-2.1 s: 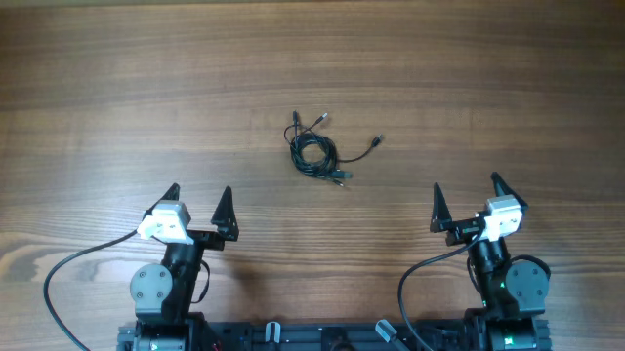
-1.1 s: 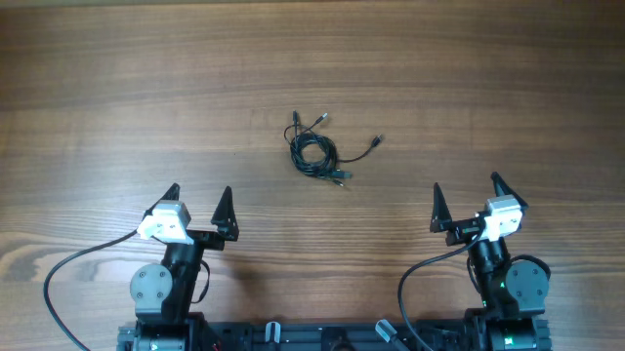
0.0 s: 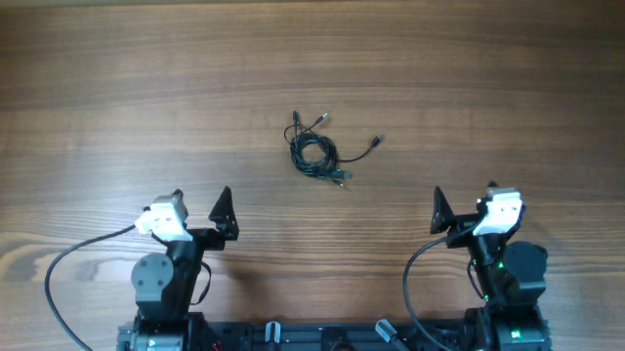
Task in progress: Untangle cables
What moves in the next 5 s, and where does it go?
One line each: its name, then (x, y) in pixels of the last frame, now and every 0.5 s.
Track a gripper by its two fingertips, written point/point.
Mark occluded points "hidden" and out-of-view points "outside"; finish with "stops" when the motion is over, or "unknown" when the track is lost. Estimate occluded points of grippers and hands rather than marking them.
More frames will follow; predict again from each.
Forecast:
tangled black cables: (318, 156) (318, 156) (318, 156) (318, 156) (323, 162) (329, 171) (334, 173) (344, 179) (353, 190) (351, 197) (346, 203)
robot's left gripper: (182, 192)/(227, 190) (190, 198)/(235, 187) (192, 141)/(229, 127) (283, 162)/(312, 147) (308, 173)/(308, 173) (284, 175)/(312, 176) (296, 195)/(317, 184) (324, 172)/(324, 172) (343, 186)/(343, 186) (326, 195)/(326, 195) (338, 197)/(338, 197)
robot's right gripper: (438, 188)/(489, 184) (435, 187)/(485, 189) (425, 182)/(472, 181) (425, 179)/(472, 180) (425, 179)/(472, 180) (393, 167)/(429, 171) (392, 168)/(427, 173) (390, 168)/(421, 171) (380, 177)/(407, 171) (405, 184)/(405, 184) (361, 185)/(376, 179)

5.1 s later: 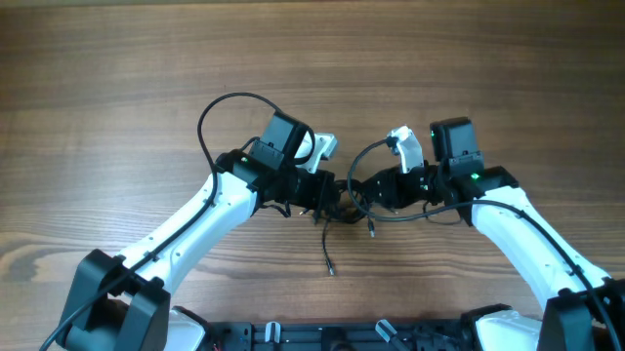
tangled black cables: (346, 204) (350, 206) (366, 206) (355, 203) (331, 191) (344, 172) (347, 176) (344, 186) (336, 177) (331, 174) (338, 135)
robot's left gripper: (338, 197)/(338, 197) (345, 199)/(346, 199) (289, 188)/(289, 188) (241, 175)/(246, 172) (298, 187)/(326, 184) (332, 185)/(359, 189) (325, 199)/(325, 199) (287, 192)/(287, 192) (313, 170)/(313, 170) (307, 173)/(307, 173) (232, 166)/(273, 158)
robot's right gripper: (363, 188)/(377, 182) (372, 191)/(374, 191) (421, 202)/(421, 203) (377, 174)/(378, 174) (351, 172)/(351, 172) (350, 149)/(350, 149) (357, 148)/(358, 148) (422, 171)/(450, 181) (360, 179)/(380, 181) (351, 188)/(352, 188) (367, 159)/(368, 158)

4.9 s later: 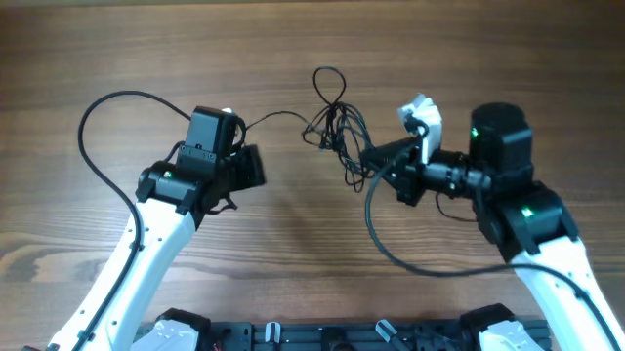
tangled black cables: (338, 132) (338, 157) (343, 169) (347, 175) (342, 169) (357, 184) (400, 205) (352, 196) (328, 187) (336, 186) (342, 186)
robot's left gripper: (231, 168)/(261, 162) (286, 162)/(319, 171) (332, 163)/(348, 173) (280, 164)/(287, 163) (317, 164)/(332, 172) (339, 185)/(339, 185) (281, 177)/(281, 177) (288, 177)/(309, 180) (304, 167)/(318, 170) (312, 193)/(329, 200) (329, 176)/(338, 182)
robot's right gripper: (363, 156)/(364, 155) (353, 166)/(353, 165) (346, 174)/(347, 173) (418, 168)/(419, 168) (346, 168)/(346, 168) (347, 160)/(347, 160) (451, 195)/(452, 195) (345, 159)/(345, 159) (335, 168)/(336, 168) (337, 158)/(338, 158) (337, 159)/(337, 159)

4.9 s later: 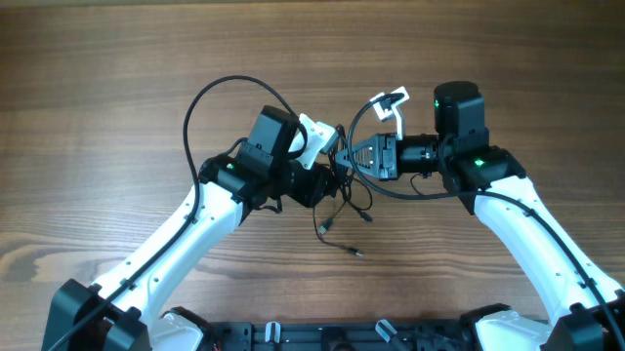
tangled black cables: (342, 186) (344, 187) (357, 199) (334, 189) (339, 191) (341, 186) (342, 161) (340, 165) (337, 163) (364, 151) (386, 141)
robot's left gripper: (328, 178)/(337, 184) (332, 178)/(333, 178) (216, 142)/(216, 142) (229, 152)/(237, 151) (305, 172)/(323, 176) (334, 201)/(339, 203) (353, 155)/(353, 155) (366, 153)/(366, 153) (369, 159)/(370, 159) (304, 155)/(304, 155) (245, 149)/(263, 143)
robot's right gripper: (337, 158)/(337, 158) (336, 161)/(336, 161) (404, 187)/(404, 187) (372, 169)/(383, 171) (383, 178)/(398, 179) (384, 180)/(401, 182) (371, 177)/(385, 177) (347, 170)/(360, 163) (342, 173)/(355, 149) (382, 154)/(383, 154) (361, 155)/(362, 155)

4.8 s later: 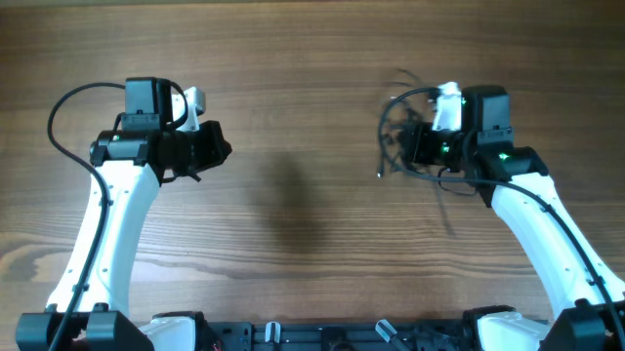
tangled black cables: (410, 137) (350, 146) (323, 156) (301, 163) (276, 162) (277, 164) (284, 164) (299, 173) (323, 182) (340, 183) (318, 190)
robot's left gripper: (231, 148)/(231, 148) (295, 150)/(312, 150) (316, 145)/(328, 148) (250, 146)/(250, 146) (222, 140)/(222, 140) (227, 140)/(227, 140) (276, 145)/(277, 145) (290, 148)/(290, 148) (277, 165)/(277, 165) (234, 148)/(234, 148) (276, 159)/(286, 159)
robot's right gripper: (397, 137)/(398, 137) (359, 158)/(359, 158) (357, 166)/(357, 166) (357, 159)/(357, 159) (394, 177)/(395, 177) (398, 151)/(408, 154) (327, 173)/(336, 167) (321, 170)/(322, 170) (385, 183)/(386, 183) (458, 175)/(459, 175) (348, 148)/(349, 148)

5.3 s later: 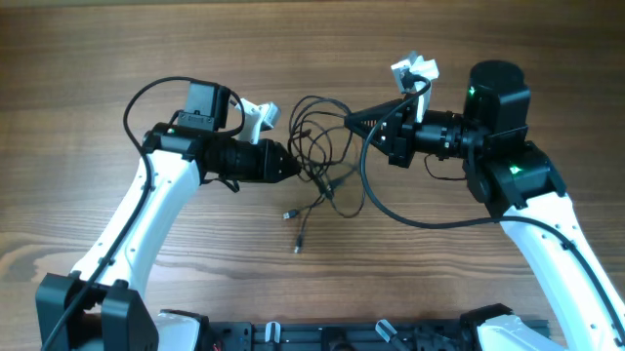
tangled black cables: (320, 161) (325, 167) (339, 180) (362, 198) (373, 205) (358, 194) (298, 148) stops
robot's left gripper: (290, 168)/(300, 168) (289, 155)/(301, 156) (316, 155)/(329, 159) (287, 166)/(293, 167) (286, 167)/(296, 168) (286, 167)/(296, 168) (293, 165)/(306, 167) (278, 154)/(291, 154) (266, 142)/(286, 142) (274, 135)/(295, 136) (273, 146)/(273, 146)
robot's right gripper: (347, 121)/(347, 121) (340, 132)/(340, 132) (340, 138)/(340, 138) (437, 152)/(459, 163) (372, 207)/(393, 206) (363, 211)/(363, 211) (308, 125)/(308, 125) (304, 130)/(304, 130) (310, 126)/(310, 126) (310, 126)/(310, 126) (340, 133)/(340, 133)

